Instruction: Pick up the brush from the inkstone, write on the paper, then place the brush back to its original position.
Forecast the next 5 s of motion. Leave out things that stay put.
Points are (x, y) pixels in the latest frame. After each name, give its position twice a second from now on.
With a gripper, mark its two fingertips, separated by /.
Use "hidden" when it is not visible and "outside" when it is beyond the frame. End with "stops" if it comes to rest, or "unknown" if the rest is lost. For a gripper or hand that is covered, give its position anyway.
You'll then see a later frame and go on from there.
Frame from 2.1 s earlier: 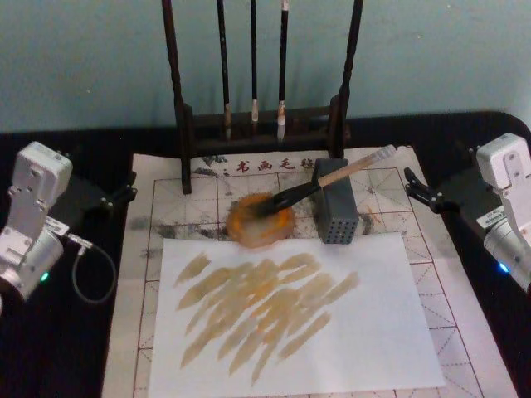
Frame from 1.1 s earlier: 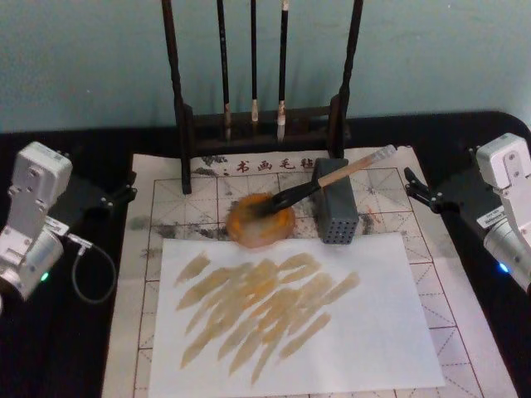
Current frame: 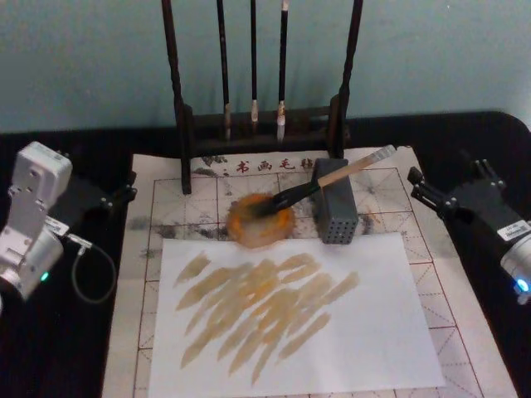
robot's right gripper: (413, 169)/(459, 153) (399, 170)/(432, 167) (385, 167)/(407, 174) (371, 155)/(389, 167) (359, 147)/(376, 160) (351, 147)/(367, 161) (352, 148)/(368, 163) (352, 149)/(368, 163) (352, 148)/(368, 163) (353, 149)/(365, 160) (358, 153)/(363, 158)

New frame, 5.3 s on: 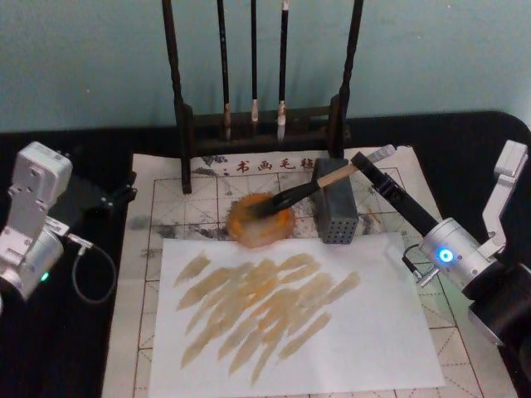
large calligraphy brush: (314, 185) (314, 185) (314, 178) (320, 176) (320, 198) (321, 225) (326, 244) (334, 255) (336, 268) (335, 271) (335, 274)
robot's right gripper: (359, 155)/(362, 158) (359, 155)/(362, 158) (362, 147)/(364, 149) (371, 140)/(374, 141) (371, 152)/(373, 152) (370, 178)/(371, 176) (367, 194)/(368, 191) (372, 202)/(373, 198) (372, 215)/(373, 211) stops

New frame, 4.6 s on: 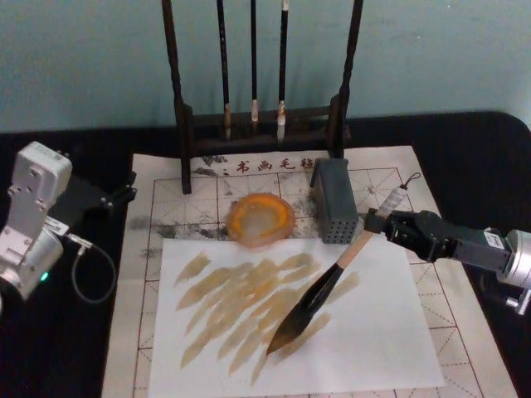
large calligraphy brush: (334, 272) (335, 276) (338, 287) (339, 297) (343, 299) (356, 294) (365, 283) (375, 271) (382, 257) (379, 250) (367, 230)
robot's right gripper: (370, 217)/(370, 213) (370, 217)/(371, 212) (368, 226)/(368, 221) (369, 243)/(369, 236) (374, 244)/(374, 238) (389, 240)/(389, 234) (406, 233)/(406, 227) (414, 227)/(415, 222) (423, 207)/(423, 202) (422, 204)/(423, 199) (411, 180)/(413, 176)

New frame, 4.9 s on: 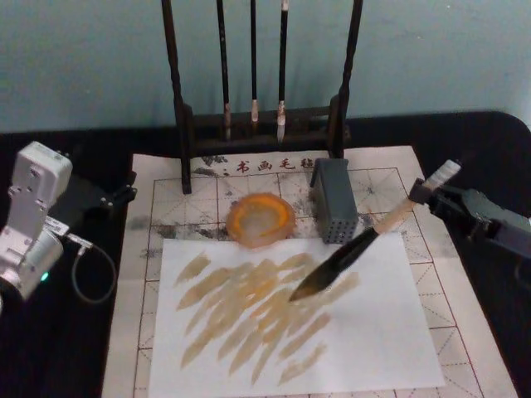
large calligraphy brush: (372, 234) (347, 214) (325, 195) (318, 187) (318, 187) (319, 190) stops
robot's right gripper: (415, 187)/(417, 183) (391, 164)/(394, 161) (369, 154)/(373, 153) (362, 148)/(367, 148) (362, 151)/(366, 151) (365, 157)/(369, 158) (366, 161)/(370, 162) (366, 161)/(370, 162) (362, 160)/(370, 162) (357, 158)/(375, 163) (357, 158)/(377, 164)

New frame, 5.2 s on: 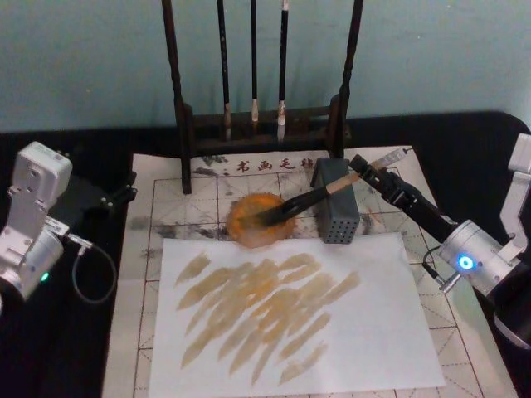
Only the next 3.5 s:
robot's right gripper: (357, 157)/(377, 163) (369, 162)/(390, 167) (375, 198)/(406, 193) (387, 202)/(428, 192) stops

